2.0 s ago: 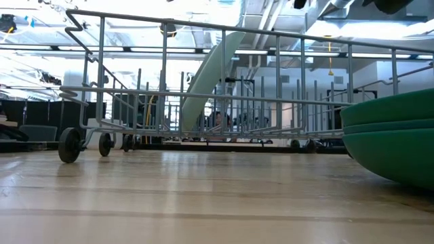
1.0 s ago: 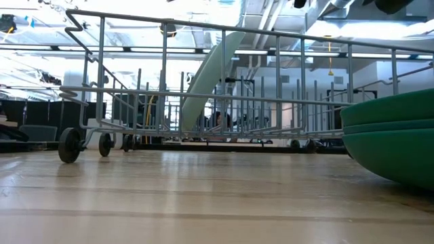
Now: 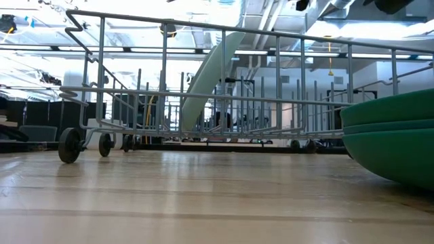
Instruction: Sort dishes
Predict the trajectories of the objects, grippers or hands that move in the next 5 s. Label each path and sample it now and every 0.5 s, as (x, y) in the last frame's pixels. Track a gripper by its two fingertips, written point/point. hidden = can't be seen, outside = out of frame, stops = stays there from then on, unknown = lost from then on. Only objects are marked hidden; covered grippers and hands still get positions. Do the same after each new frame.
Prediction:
robot's left gripper: outside outside outside outside outside outside outside outside outside outside (140, 16)/(143, 9)

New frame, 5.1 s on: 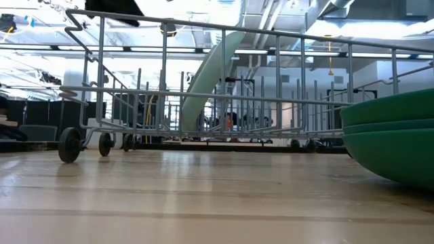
dark teal bowl: hidden hidden hidden hidden hidden hidden (334, 4) (330, 12) (323, 27) (320, 40) (320, 50)
robot's left gripper: (137, 27)/(142, 21) (133, 63)/(139, 63) (144, 59)/(149, 58) (155, 51)/(159, 49) stops
robot's right gripper: outside outside outside outside outside outside outside outside outside (289, 8)/(289, 8) (286, 20)/(286, 20)

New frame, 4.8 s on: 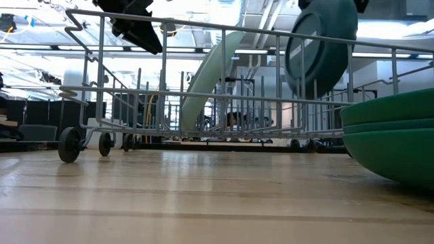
dark teal bowl: (321, 47) (320, 56) (319, 59) (320, 60) (322, 60) (322, 60) (322, 59) (323, 63) (328, 73) (332, 82) (335, 88)
robot's right gripper: (288, 16)/(288, 16) (283, 29)/(283, 29) (281, 39)/(280, 39) (282, 44)/(280, 42) (282, 53)/(280, 52) (281, 53)/(278, 52) (279, 53)/(274, 51) (288, 48)/(281, 46) (288, 56)/(282, 55) (285, 51)/(280, 52) (290, 11)/(286, 19)

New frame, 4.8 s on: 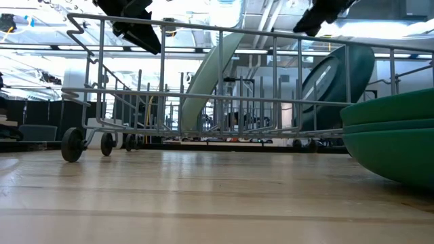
robot's left gripper: (155, 50)/(159, 49) (159, 48)/(160, 43) outside (176, 10)/outside outside outside outside outside outside outside (114, 22)/(103, 10)
robot's right gripper: (284, 31)/(281, 36) (306, 3)/(301, 13) (330, 4)/(327, 13) (327, 6)/(321, 13) (335, 1)/(330, 10) outside (368, 5)/(356, 17) (370, 6)/(358, 17) (371, 6)/(358, 17) (371, 5)/(358, 17) outside/(356, 7)

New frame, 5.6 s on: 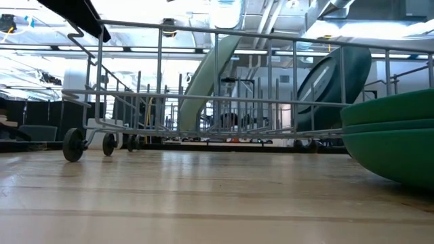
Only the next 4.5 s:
stack of green bowls: (401, 138) (401, 138) (401, 138) (401, 138) (401, 138) (401, 138) (401, 138) (407, 138) (412, 136) (415, 139)
robot's left gripper: (107, 39)/(99, 34) (92, 36)/(83, 31) (77, 18)/(66, 12) (79, 12)/(67, 7) (77, 14)/(65, 8) (66, 6)/outside (66, 2)/outside (67, 0)/outside (69, 0)/outside (88, 1)/outside

